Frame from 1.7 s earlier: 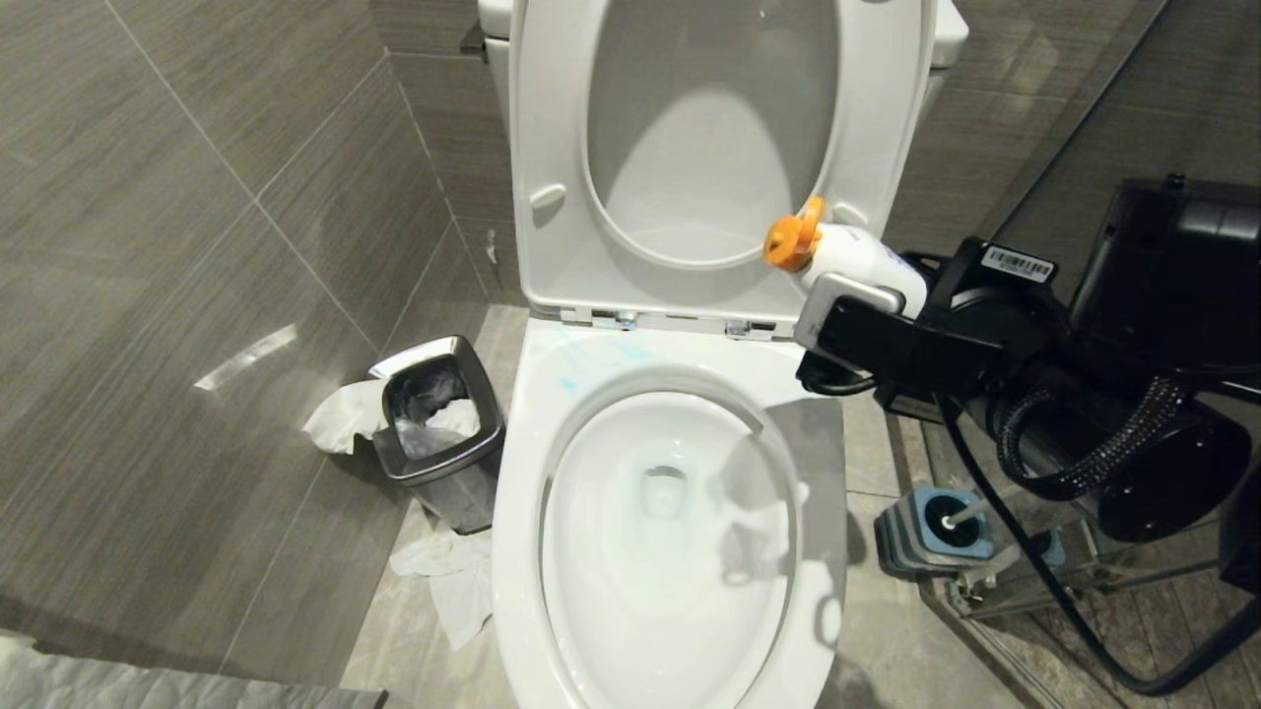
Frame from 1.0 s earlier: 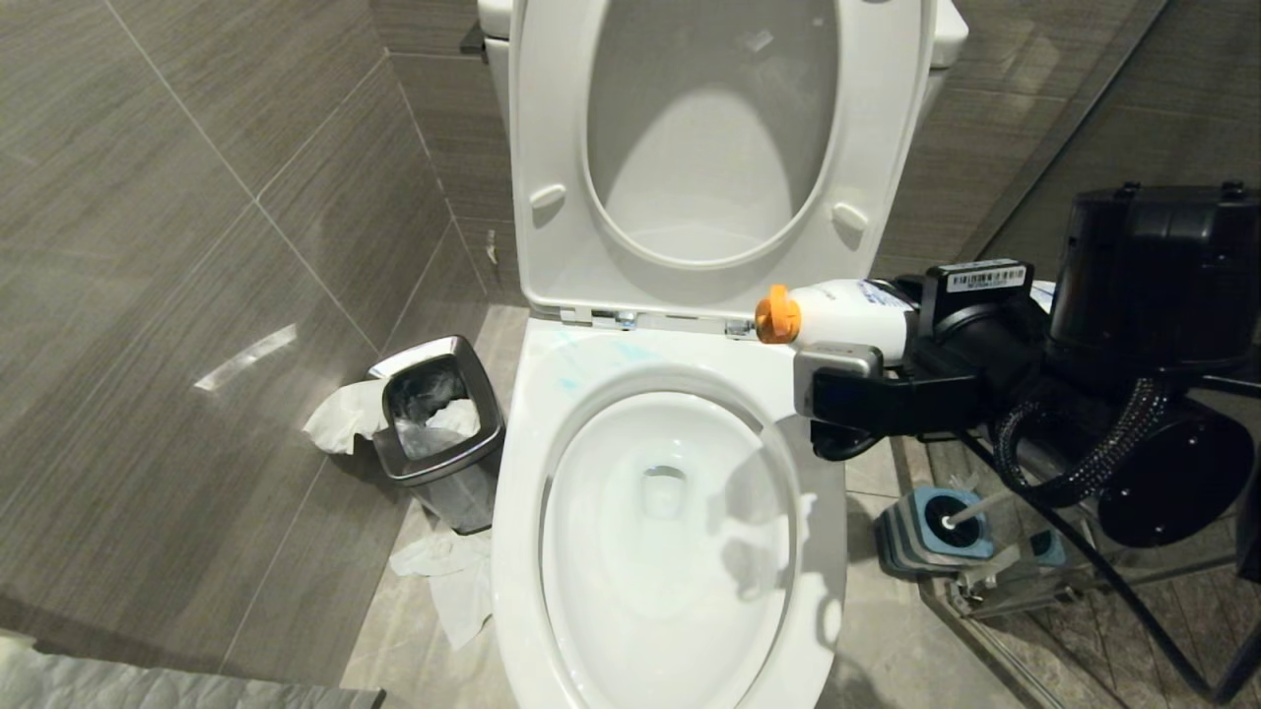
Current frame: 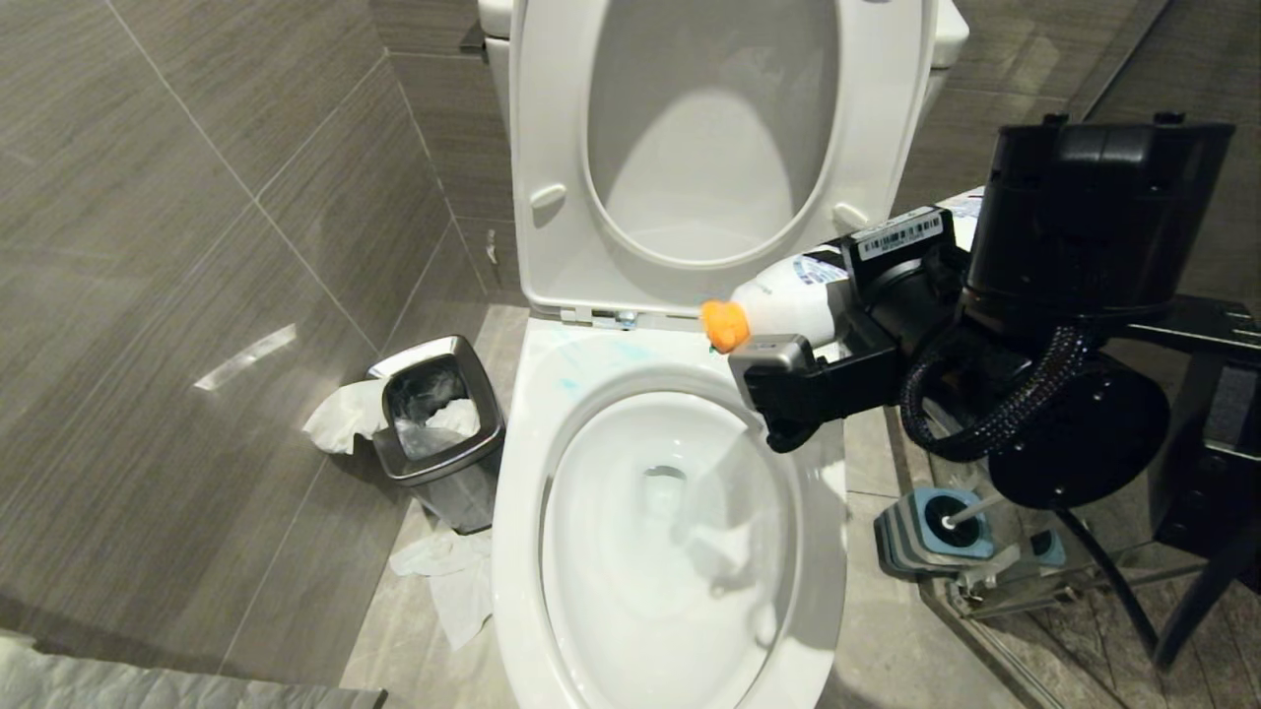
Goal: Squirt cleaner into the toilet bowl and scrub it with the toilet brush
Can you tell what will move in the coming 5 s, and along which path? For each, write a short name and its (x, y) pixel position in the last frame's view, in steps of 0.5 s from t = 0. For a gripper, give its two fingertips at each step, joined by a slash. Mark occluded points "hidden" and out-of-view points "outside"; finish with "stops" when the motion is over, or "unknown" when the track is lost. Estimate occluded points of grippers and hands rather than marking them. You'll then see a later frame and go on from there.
white cleaner bottle with orange cap: (863, 282) (863, 285) (863, 289) (869, 293) (860, 311) (869, 302) (939, 255) (1025, 244) (1096, 238) (1126, 226) (1054, 185)
black robot gripper: (855, 317)/(826, 246) (855, 321)/(826, 250) (855, 324)/(826, 254) (861, 328)/(832, 257) (846, 343)/(839, 267) (844, 338)/(876, 250) (897, 304)/(968, 206) (966, 293)/(1040, 198) (1028, 275)/(1086, 189) (1047, 257)/(1087, 176) (971, 218)/(1006, 130)

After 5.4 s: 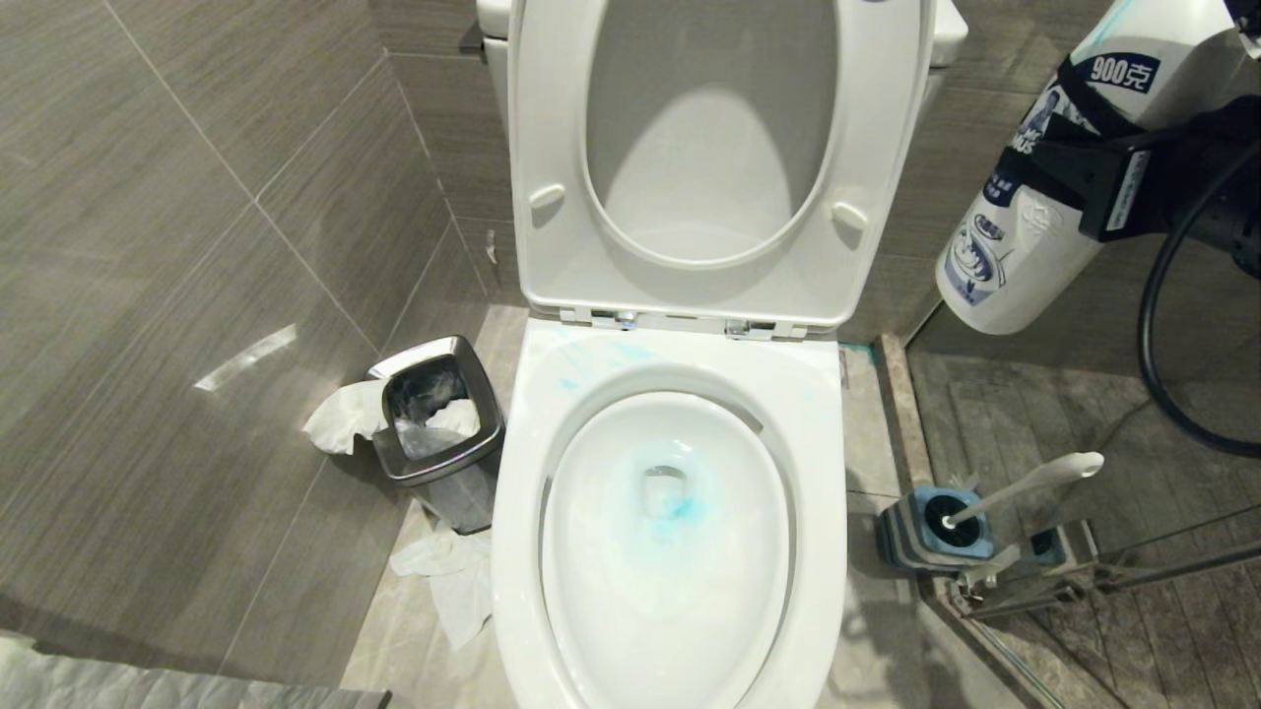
white cleaner bottle with orange cap: (1074, 142) (1085, 135) (1038, 187) (992, 238) (963, 269) (931, 293) (904, 314) (885, 335) (872, 339) stops
black robot gripper: (1001, 162)/(1064, 71) (1020, 153)/(1086, 71) (981, 196)/(1034, 136) (942, 241)/(985, 197) (921, 271)/(961, 234) (897, 295)/(936, 265) (875, 315)/(913, 292) (855, 333)/(896, 318) (845, 337)/(885, 323) stops

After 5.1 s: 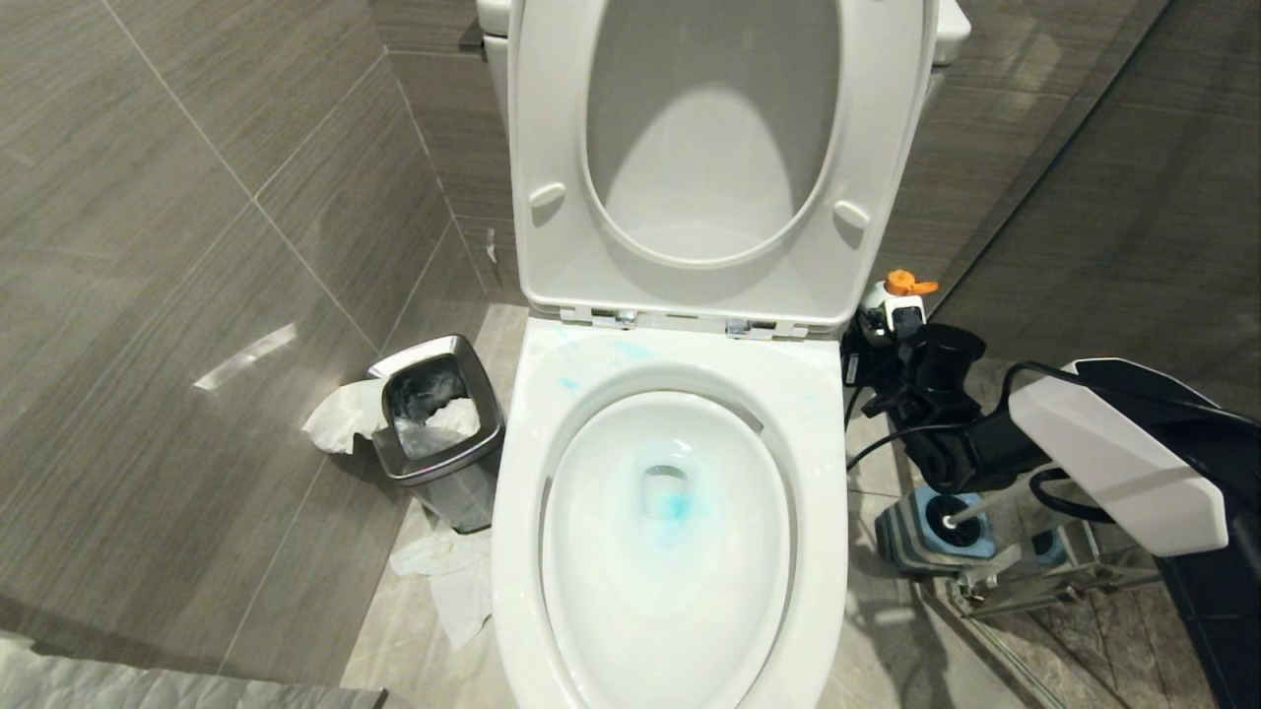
white cleaner bottle with orange cap: (867, 337) (867, 346) (871, 345) (882, 331) (895, 308) (911, 290) (920, 280) hidden hidden hidden hidden
black robot gripper: (841, 343)/(881, 321) (841, 352)/(881, 330) (846, 351)/(885, 329) (856, 337)/(896, 315) (869, 316)/(908, 292) (884, 300)/(923, 275) (896, 290)/(936, 264) (906, 290)/(945, 264) (915, 291)/(954, 264) stops

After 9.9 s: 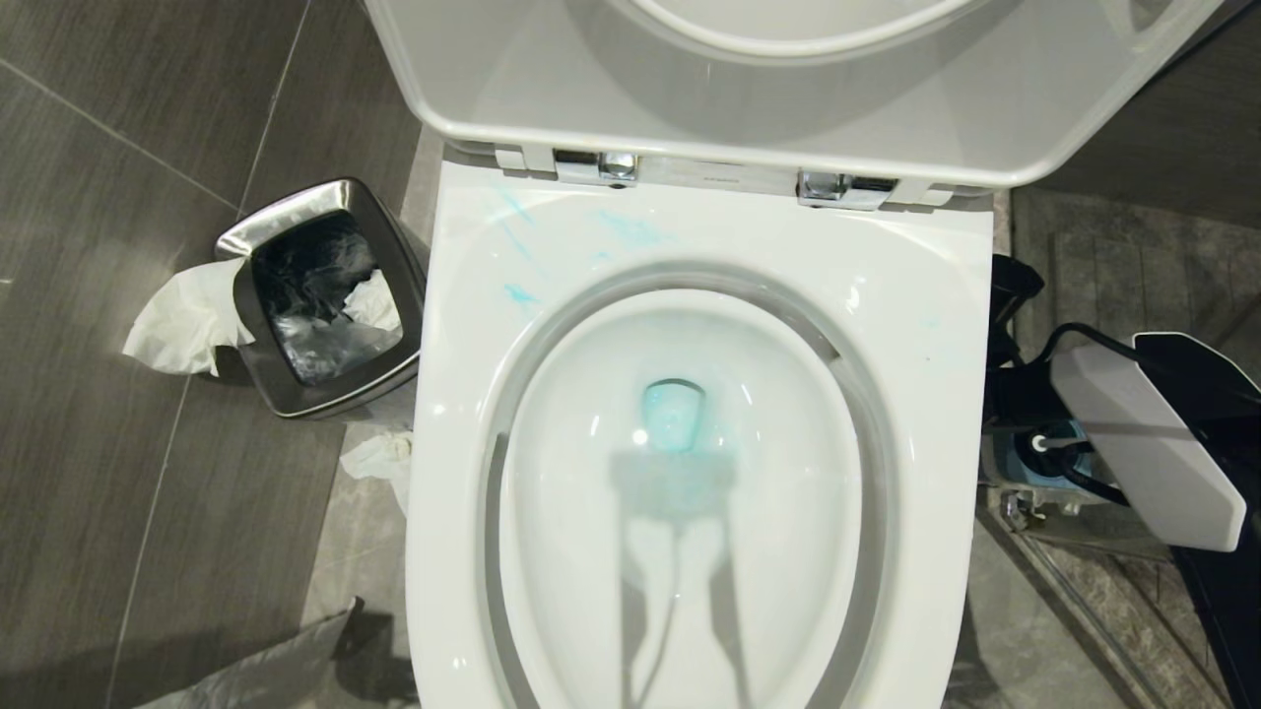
black robot gripper: (910, 301)/(969, 252) (915, 300)/(974, 251) (919, 309)/(978, 262) (925, 307)/(985, 264) (965, 301)/(1068, 262) (1020, 327)/(1098, 308) (1064, 371)/(1071, 363) (1054, 442)/(1061, 432) (1131, 504)/(1139, 494) outside outside

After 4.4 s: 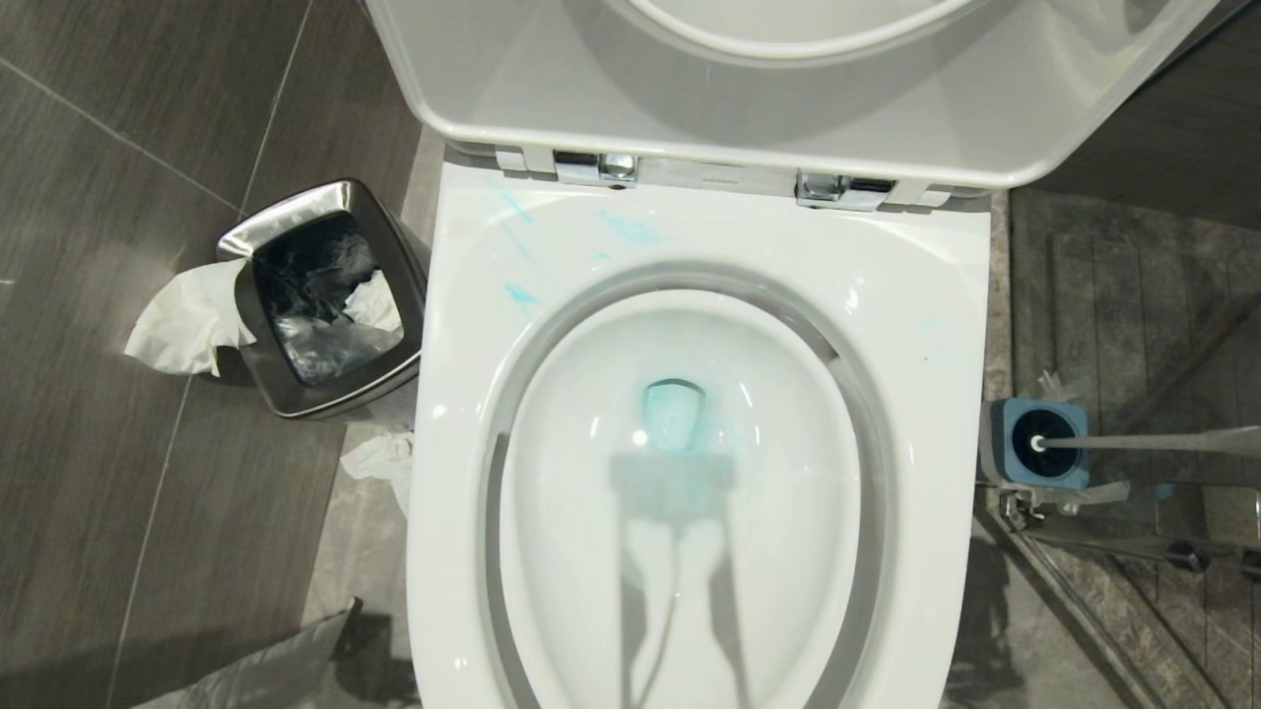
black robot gripper: outside outside outside outside outside (1229, 642)/(1237, 628) (1204, 598)/(1212, 585) (1165, 531)/(1173, 519) (1126, 464)/(1134, 454) (1138, 448)/(1147, 439) (1158, 440)/(1168, 432)

